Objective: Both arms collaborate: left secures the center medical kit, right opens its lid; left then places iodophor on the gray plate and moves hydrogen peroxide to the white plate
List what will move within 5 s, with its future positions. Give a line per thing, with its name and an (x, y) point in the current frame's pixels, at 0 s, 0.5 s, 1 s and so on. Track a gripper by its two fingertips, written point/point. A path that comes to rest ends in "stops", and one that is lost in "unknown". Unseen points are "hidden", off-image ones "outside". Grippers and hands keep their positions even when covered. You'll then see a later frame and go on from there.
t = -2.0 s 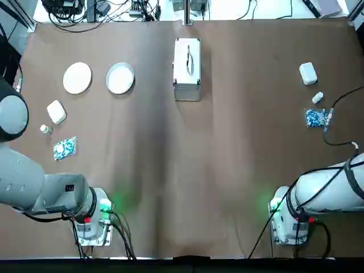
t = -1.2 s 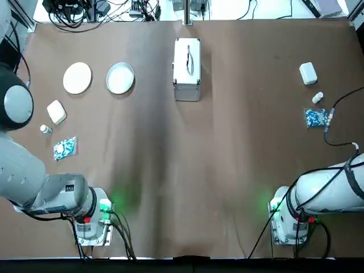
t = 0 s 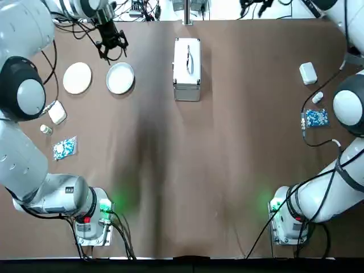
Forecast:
left gripper: (109, 64)/(126, 56) (136, 73)/(148, 60) (150, 74)/(155, 58) (160, 72)/(161, 57) (168, 75)/(169, 60) (172, 77)/(173, 61) stops
right gripper: (241, 16)/(259, 16) (205, 25)/(222, 29) (191, 36)/(207, 39) (183, 50)/(198, 53) (183, 53)/(195, 56) (183, 54)/(194, 56) (184, 57)/(193, 60) (184, 59)/(193, 62) (184, 56)/(192, 58) stops

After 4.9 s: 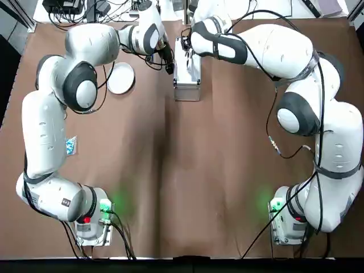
silver medical kit lid with handle: (187, 62) (187, 62) (188, 61) (188, 60) (189, 59) (191, 56) (201, 52) (206, 51) stops
right gripper: (186, 56)/(190, 57) (187, 57)/(189, 57) (188, 56)/(191, 57) (190, 55)/(193, 56) (191, 54)/(194, 55) (195, 53)/(198, 53) (207, 53)/(209, 53) (213, 53)/(215, 54) (215, 58)/(218, 58) (215, 59)/(218, 60) (214, 61)/(219, 61)

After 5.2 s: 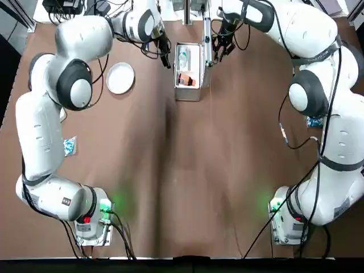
left gripper: (169, 68)/(170, 54) (170, 64)/(171, 50) (178, 72)/(179, 57) (185, 81)/(186, 65) (186, 83)/(187, 68) (188, 86)/(189, 71) (192, 91)/(192, 76) stops
right gripper: (214, 61)/(220, 61) (215, 62)/(221, 62) (214, 63)/(221, 63) (212, 63)/(219, 65) (211, 61)/(217, 64) (216, 59)/(222, 61) (221, 49)/(228, 54) (244, 32)/(257, 37) (271, 4)/(283, 9) outside outside

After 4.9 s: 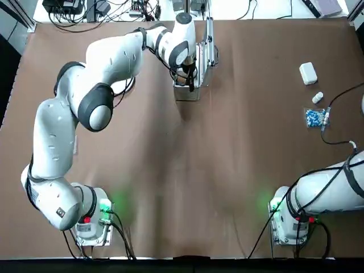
left gripper: (192, 91)/(192, 77) (192, 90)/(192, 76) (191, 89)/(191, 75) (190, 88)/(190, 74) stops

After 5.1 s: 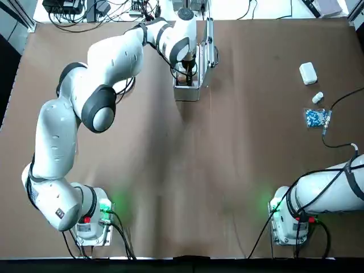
brown iodophor bottle with orange cap: (185, 79) (185, 79) (185, 80) (182, 71) (179, 60) (175, 49) (157, 41) (140, 34) (125, 28) (121, 26) (119, 25)
left gripper: (189, 85)/(189, 76) (189, 86)/(189, 76) (189, 86)/(189, 77) (187, 76)/(187, 67) (184, 64)/(183, 56) (180, 52)/(179, 44) (161, 45)/(161, 36) (143, 37)/(143, 28) (127, 31)/(129, 22) (122, 28)/(125, 19) (117, 26)/(123, 18)

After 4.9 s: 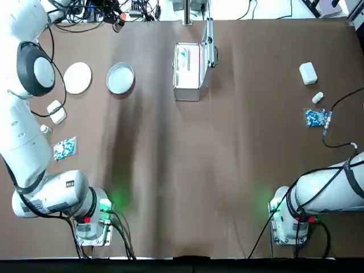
brown iodophor bottle with orange cap: (119, 23) (118, 31) (117, 44) (116, 60) (118, 70) (119, 73) stops
left gripper: (118, 24)/(123, 16) (116, 31)/(120, 23) (115, 44)/(118, 37) (113, 61)/(117, 53) (115, 72)/(118, 64) (115, 74)/(118, 66) (114, 74)/(118, 60) (113, 67)/(117, 48) (113, 49)/(117, 30) (118, 35)/(126, 31) (128, 31)/(137, 34)

